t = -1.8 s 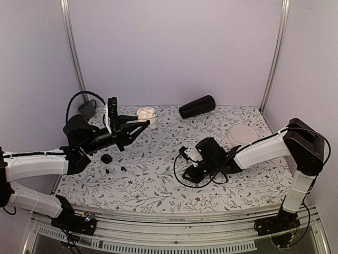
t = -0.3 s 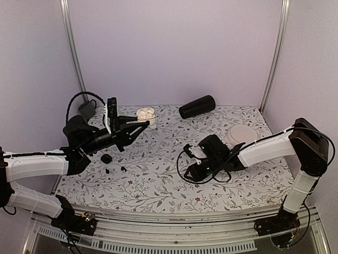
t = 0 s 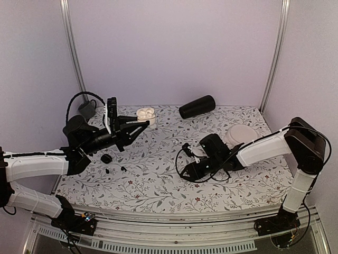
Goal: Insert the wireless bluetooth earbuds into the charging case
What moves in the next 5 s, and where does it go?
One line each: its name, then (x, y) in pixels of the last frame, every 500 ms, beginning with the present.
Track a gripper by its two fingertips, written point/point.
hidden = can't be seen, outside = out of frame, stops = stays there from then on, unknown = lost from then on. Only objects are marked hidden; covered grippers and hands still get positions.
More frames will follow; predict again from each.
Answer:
robot's right gripper: (181, 176)/(187, 172) (180, 179)/(187, 176) (176, 184)/(183, 181) (180, 179)/(188, 173) (184, 187)/(189, 179) (182, 191)/(187, 182) (180, 196)/(185, 187) (183, 194)/(189, 186) (181, 192)/(186, 185) (179, 193)/(183, 187) (177, 190)/(181, 185)

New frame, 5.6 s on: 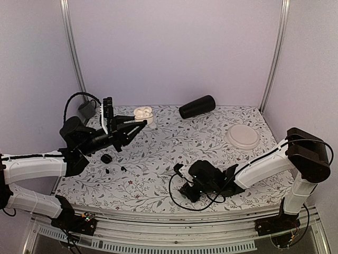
white charging case: (144, 115) (144, 115) (145, 116) (146, 117) (153, 127) (162, 134) (170, 145) (173, 150) stops
white earbud: hidden hidden hidden (184, 194) (188, 181) (182, 158) (177, 152) (177, 155) (180, 154) (183, 152) (184, 152)
robot's left gripper: (142, 119)/(144, 123) (142, 119)/(144, 123) (142, 119)/(144, 123) (144, 120)/(146, 124) (151, 130)/(153, 134) (160, 138)/(162, 142) (167, 148)/(169, 153) (170, 153)/(172, 158) stops
robot's right gripper: (180, 192)/(184, 188) (179, 192)/(183, 188) (180, 191)/(182, 189) (183, 190)/(185, 188) (189, 178)/(191, 177) (185, 157)/(186, 156) (180, 152)/(181, 152) (180, 155)/(182, 155) (186, 153)/(187, 153) stops

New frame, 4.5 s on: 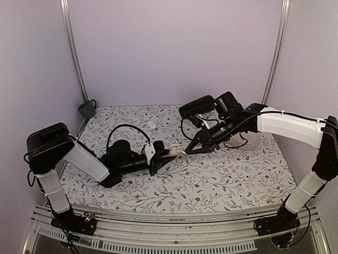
white charging case: (176, 150) (176, 150) (176, 150) (179, 150) (181, 152) (183, 155) (186, 159) (188, 163) (189, 166) (189, 168) (189, 169)
white earbud: (183, 152) (184, 152) (184, 151) (184, 153) (185, 156) (186, 160) (187, 163) (188, 166) (189, 169) stops
robot's left gripper: (173, 153)/(174, 157) (173, 153)/(175, 158) (173, 153)/(175, 158) (177, 152)/(178, 157) (179, 155)/(180, 160) (181, 157)/(182, 162) (184, 162)/(185, 167) (186, 163)/(187, 169) (186, 167)/(187, 172) (186, 169)/(188, 174) (187, 170)/(189, 175)
robot's right gripper: (187, 152)/(188, 152) (188, 151)/(189, 152) (188, 150)/(189, 151) (188, 151)/(189, 152) (189, 156)/(190, 157) (188, 158)/(189, 159) (190, 164)/(191, 165) (191, 164)/(192, 165) (191, 167)/(193, 169) stops

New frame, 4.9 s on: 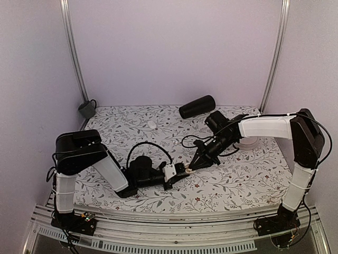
white charging case: (189, 169) (190, 168) (189, 160) (183, 155) (182, 154) (175, 149) (153, 132) (135, 135) (126, 138) stops
white earbud: (189, 170) (190, 168) (189, 161) (185, 157) hidden hidden hidden hidden hidden hidden hidden
robot's left gripper: (187, 170)/(189, 175) (188, 168)/(190, 173) (187, 162)/(189, 166) (181, 159)/(183, 163) (181, 155)/(181, 159) (176, 152)/(176, 155) (150, 131)/(152, 130) (130, 130)/(132, 128) (126, 140)/(129, 138) (124, 142)/(127, 138) (116, 142)/(126, 131)
robot's right gripper: (190, 167)/(192, 169) (190, 164)/(193, 166) (193, 158)/(196, 160) (198, 145)/(201, 146) (185, 145)/(187, 145) (185, 144)/(185, 143) (203, 133)/(205, 134) (203, 134)/(206, 135) (202, 137)/(204, 138) (198, 129)/(201, 130) (197, 130)/(201, 130)

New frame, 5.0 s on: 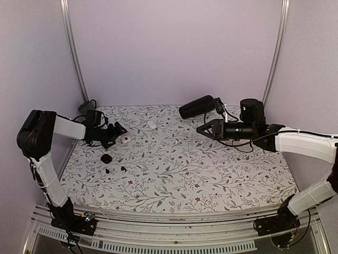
black charging case: (106, 158) (106, 158) (106, 158) (106, 158) (106, 158) (106, 158) hidden (148, 137) (162, 142) (176, 145) (178, 146)
robot's left gripper: (115, 142)/(126, 131) (102, 135)/(116, 126) (97, 155)/(112, 145) (98, 163)/(113, 151) (100, 163)/(112, 153) (101, 164)/(110, 156) (104, 161)/(111, 156) (126, 141)/(133, 138) (162, 143)/(167, 146) (175, 144)/(180, 150) (176, 146)/(182, 152)
robot's right gripper: (197, 130)/(201, 131) (202, 128)/(206, 129) (201, 130)/(205, 131) (200, 132)/(205, 132) (200, 133)/(205, 133) (200, 134)/(204, 135) (201, 137)/(205, 138) (198, 141)/(203, 143) (186, 142)/(192, 144) (178, 146)/(185, 148) (177, 147)/(182, 149)

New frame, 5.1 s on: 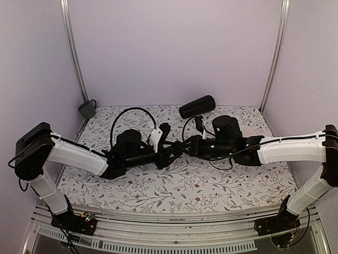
black charging case: (178, 147) (179, 148) (183, 146) (186, 144) (188, 145) (186, 147) (186, 149) (185, 150) (184, 150) (175, 133) (172, 126)
robot's left gripper: (176, 146)/(182, 152) (179, 148)/(184, 155) (173, 147)/(183, 159) (160, 134)/(169, 146) (150, 121)/(160, 129) (170, 141)/(176, 159) (186, 154)/(186, 165) (184, 155)/(183, 161) (182, 152)/(181, 155) (172, 133)/(173, 135) (171, 129)/(171, 131)
robot's right gripper: (178, 147)/(182, 149) (176, 147)/(181, 148) (175, 146)/(179, 147) (185, 139)/(188, 138) (186, 143)/(188, 141) (185, 144)/(186, 142) (183, 153)/(184, 150) (182, 153)/(183, 150) (178, 152)/(181, 144) (182, 139)/(188, 134) (177, 133)/(182, 129)

